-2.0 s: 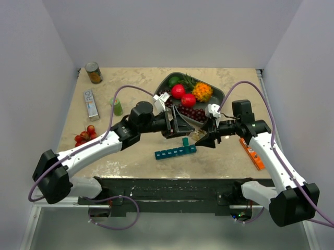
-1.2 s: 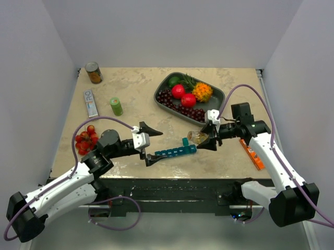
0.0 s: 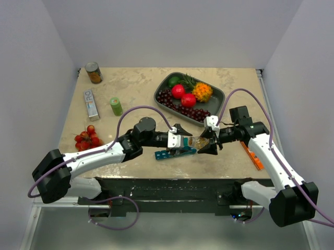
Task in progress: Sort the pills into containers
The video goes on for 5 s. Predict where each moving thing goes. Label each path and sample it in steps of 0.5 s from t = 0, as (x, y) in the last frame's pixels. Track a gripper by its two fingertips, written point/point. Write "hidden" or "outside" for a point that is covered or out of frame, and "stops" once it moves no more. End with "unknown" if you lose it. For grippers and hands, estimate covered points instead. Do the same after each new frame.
robot's left gripper: (192, 136)/(192, 150) (192, 138)/(193, 147) (192, 136)/(194, 142) (191, 139)/(199, 135) (180, 136)/(186, 143) (178, 129)/(179, 150) (196, 130)/(194, 149) (193, 136)/(192, 145) (190, 136)/(192, 142) (190, 140)/(194, 137) (189, 141)/(192, 135)

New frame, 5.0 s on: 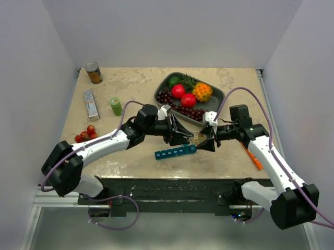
robot's left gripper: (190, 141)/(193, 135) (188, 142)/(190, 136) (189, 142)/(192, 135) (190, 143)/(194, 136) (172, 126)/(177, 137) (177, 129)/(180, 149) (188, 128)/(190, 148) (191, 134)/(191, 146) (191, 138)/(191, 146) (190, 142)/(193, 142) (184, 138)/(187, 135)

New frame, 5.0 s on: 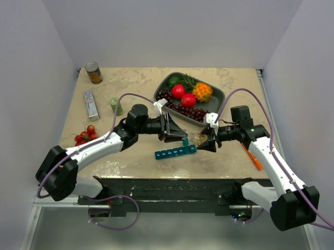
clear pill bottle: (198, 139) (200, 118) (201, 114) (201, 126) (198, 138) (197, 144) (197, 146) stops
small bottle cap: (185, 135) hidden hidden (134, 141) stops
robot's left gripper: (184, 139)/(187, 135) (147, 132)/(153, 130) (131, 143)/(138, 142) (125, 139)/(139, 138) (124, 126)/(139, 129) (133, 129)/(145, 134) (136, 131)/(148, 137) stops
robot's right gripper: (197, 147)/(197, 137) (197, 136)/(198, 126) (200, 108)/(204, 97) (198, 134)/(201, 124) (198, 147)/(200, 137) (199, 151)/(200, 142) (198, 155)/(198, 146) stops

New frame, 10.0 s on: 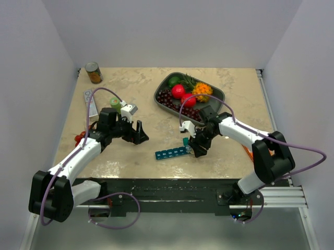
clear pill bottle: (193, 148) (193, 148) (193, 148) (195, 132) (197, 116) (201, 105) (208, 103) (212, 105) (199, 135) (197, 147) (199, 149)
robot's right gripper: (196, 156)/(198, 148) (197, 155)/(198, 147) (196, 156)/(198, 148) (197, 154)/(199, 147) (197, 145)/(199, 136) (206, 94)/(214, 82) (235, 85)/(249, 76) (198, 113)/(204, 101) (192, 147)/(193, 136) (196, 155)/(197, 144) (199, 156)/(199, 146)

